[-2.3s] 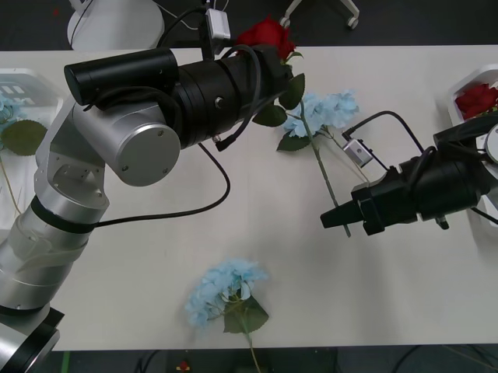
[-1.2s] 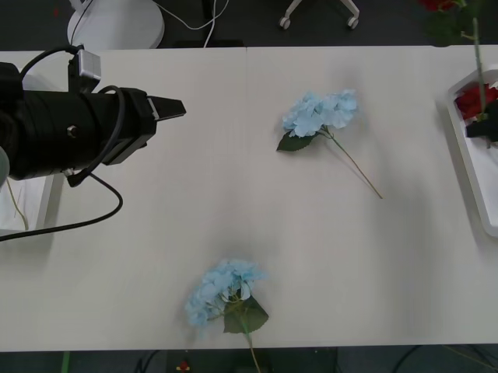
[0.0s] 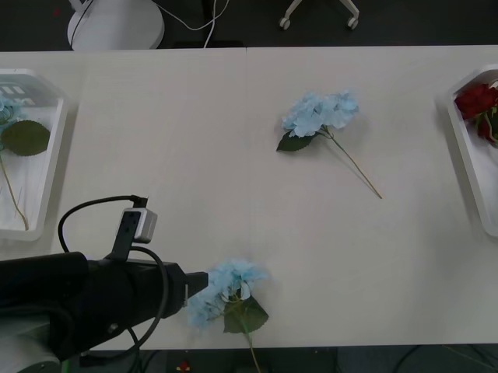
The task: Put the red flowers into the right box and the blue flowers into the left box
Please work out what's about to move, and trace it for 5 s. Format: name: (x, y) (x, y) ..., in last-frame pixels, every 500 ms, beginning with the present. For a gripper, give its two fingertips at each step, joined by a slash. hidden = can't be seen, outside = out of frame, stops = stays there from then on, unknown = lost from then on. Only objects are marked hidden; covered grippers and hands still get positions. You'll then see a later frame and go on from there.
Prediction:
blue hydrangea: (229, 298) (229, 298) (229, 298) (229, 298) (229, 298) (229, 298) (230, 298) (231, 289) (232, 282) (221, 259) (173, 168)
blue hydrangea: (321, 124) (321, 124) (321, 124) (321, 124) (321, 124) (321, 124) (321, 124) (312, 123) (311, 96) (305, 58) (257, 43)
robot's left gripper: (201, 278)/(155, 273) (202, 319)/(155, 309) (217, 335)/(174, 322) (222, 351)/(179, 338) (242, 365)/(199, 355) (263, 339)/(220, 339) (273, 313)/(232, 317) (276, 298)/(235, 301) (256, 292)/(241, 294) (242, 274)/(241, 274) (205, 183)/(204, 183)
robot's right gripper: outside outside outside (411, 152)/(439, 139) (356, 143)/(385, 130) (328, 156)/(356, 141) (318, 159)/(341, 146) (328, 151)/(328, 151) (326, 130)/(327, 130) (323, 101)/(323, 101) (285, 88)/(285, 88)

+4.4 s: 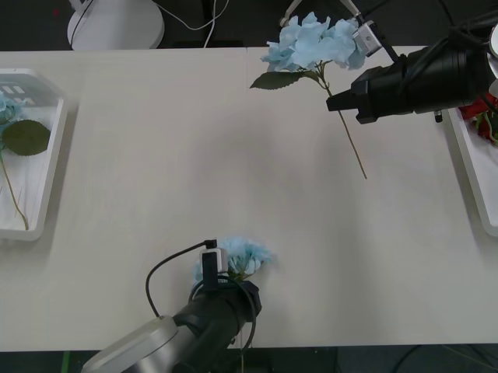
blue hydrangea: (231, 277) (183, 186) (119, 119) (32, 88) (13, 94) (11, 110) (10, 125) stops
blue hydrangea: (314, 61) (266, 46) (217, 38) (164, 40) (150, 40) (144, 40) (138, 40) (136, 40) stops
robot's left gripper: (245, 285)/(244, 286) (217, 204)/(216, 205) (140, 110)/(139, 111) (44, 84)/(44, 84) outside outside outside outside (17, 160)/outside (120, 179)/(100, 166) (209, 178)/(184, 173)
robot's right gripper: (328, 103)/(328, 103) (298, 88)/(298, 87) (227, 87)/(228, 87) (175, 86)/(175, 86) (155, 97)/(155, 97) (149, 93)/(149, 93) stops

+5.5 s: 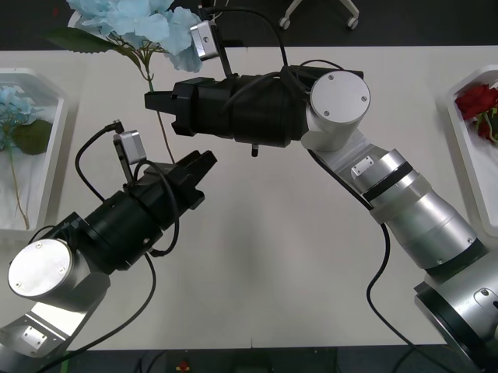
blue hydrangea: (132, 42) (117, 44) (85, 37) (48, 33) (14, 30) hidden hidden (5, 132) stops
robot's left gripper: (211, 155)/(201, 154) (204, 152)/(204, 152) (180, 135)/(180, 135) (103, 133)/(102, 133) (3, 122)/(3, 122) outside outside outside outside (29, 135)/outside (117, 143)/(92, 116)
robot's right gripper: (145, 97)/(145, 96) (143, 95)/(145, 95) (128, 95)/(158, 88) (217, 121)/(233, 105) (311, 136)/(315, 103) (352, 125)/(348, 82) stops

